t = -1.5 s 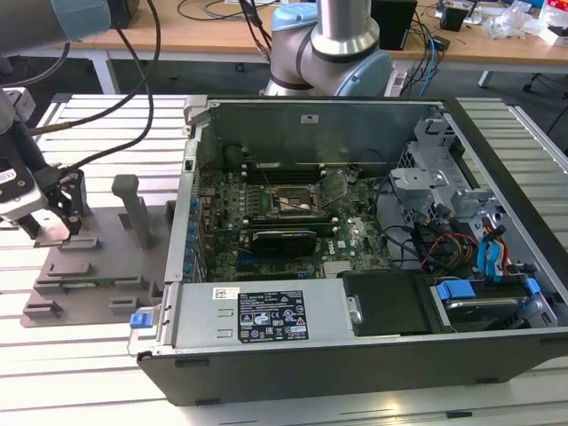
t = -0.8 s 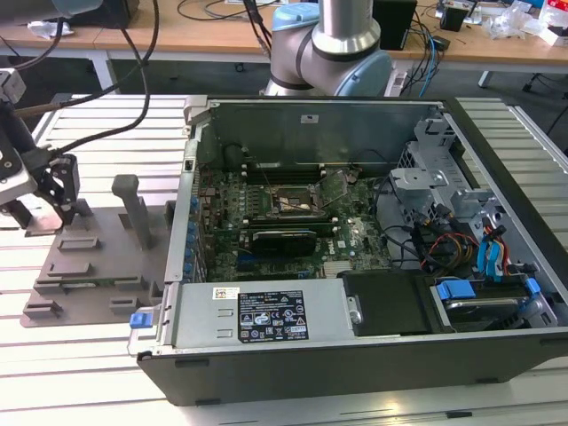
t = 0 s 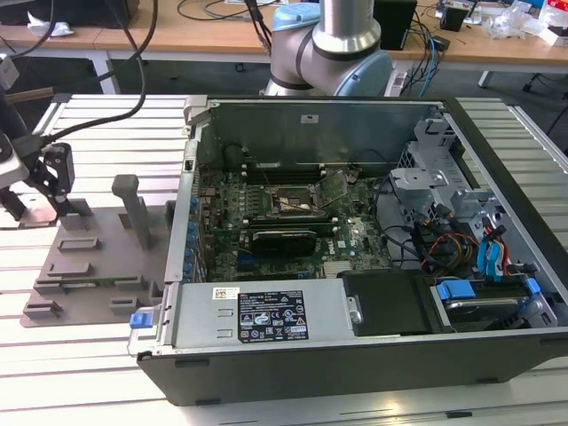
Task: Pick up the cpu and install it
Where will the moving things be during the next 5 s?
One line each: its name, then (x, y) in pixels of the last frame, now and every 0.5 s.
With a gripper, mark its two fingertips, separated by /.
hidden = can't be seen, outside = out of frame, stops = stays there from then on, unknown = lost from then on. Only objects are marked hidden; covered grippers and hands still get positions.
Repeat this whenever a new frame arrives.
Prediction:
silver square CPU: (39, 214) (35, 209) (31, 204) (27, 199) (22, 192) (17, 185) (12, 178) (9, 169) (6, 157) (2, 145) (0, 136)
gripper: (66, 215)/(30, 219) (64, 212)/(28, 216) (60, 206)/(23, 209) (56, 200)/(18, 204) (53, 194)/(14, 198) (49, 189)/(10, 193) (45, 182)/(4, 185) (40, 174)/outside (36, 168)/outside (30, 159)/outside (18, 140)/outside

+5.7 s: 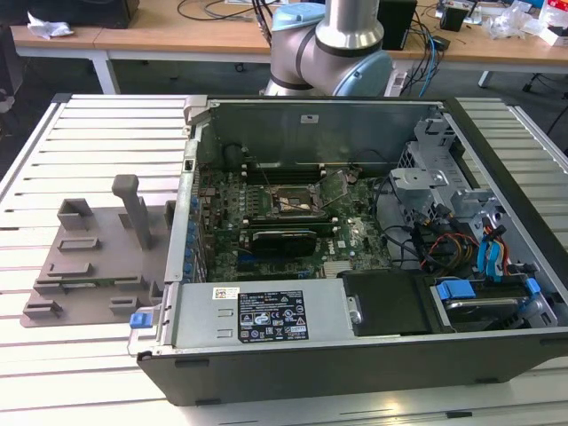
silver square CPU: hidden (4, 130) (11, 130) (24, 130) (38, 130) (53, 130) (67, 130) (81, 130) (93, 130) (108, 130) (126, 130)
gripper: (15, 135)/outside (32, 135)/outside (47, 135)/(1, 139) (59, 135)/(14, 139) (74, 135)/(29, 138) (85, 135)/(40, 138) (99, 134)/(55, 138) (111, 134)/(67, 138) (124, 134)/(80, 138) (137, 134)/(94, 138) (152, 134)/(108, 137)

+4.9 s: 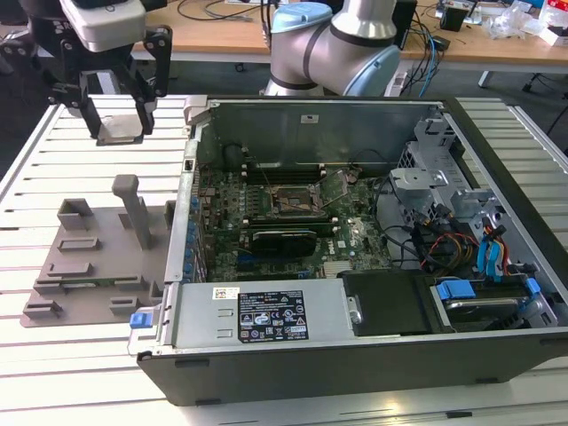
silver square CPU: (121, 130) (139, 130) (155, 130) (171, 130) (184, 129) (196, 129) (208, 129) (222, 130) (238, 132) (253, 135) (266, 137)
gripper: (148, 134)/(104, 137) (161, 134)/(118, 137) (183, 133)/(140, 137) (198, 133)/(156, 137) (209, 133)/(167, 137) (220, 133)/(178, 137) (231, 133)/(190, 137) (249, 133)/(208, 137) (266, 133)/(226, 137) (275, 134)/(235, 137) (286, 141)/(248, 145)

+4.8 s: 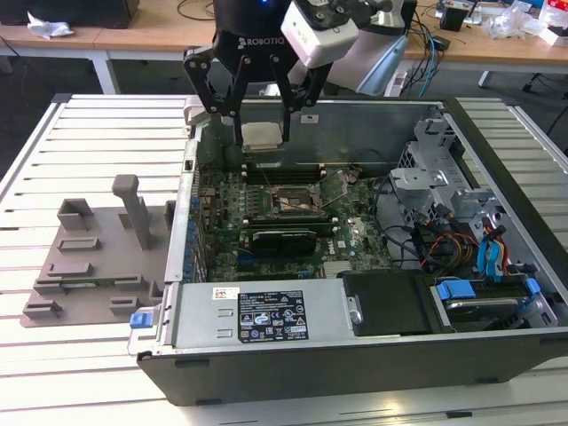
silver square CPU: (262, 136) (272, 140) (283, 143) (293, 147) (303, 151) (310, 155) (317, 159) (319, 162) stops
gripper: (282, 140)/(243, 143) (292, 142)/(255, 146) (306, 148)/(270, 151) (314, 152)/(279, 155) (320, 154)/(286, 157) (327, 156)/(293, 159) (333, 160)/(300, 163) (333, 162)/(301, 165) (332, 158)/(300, 161) (330, 166)/(300, 169) (330, 166)/(300, 170)

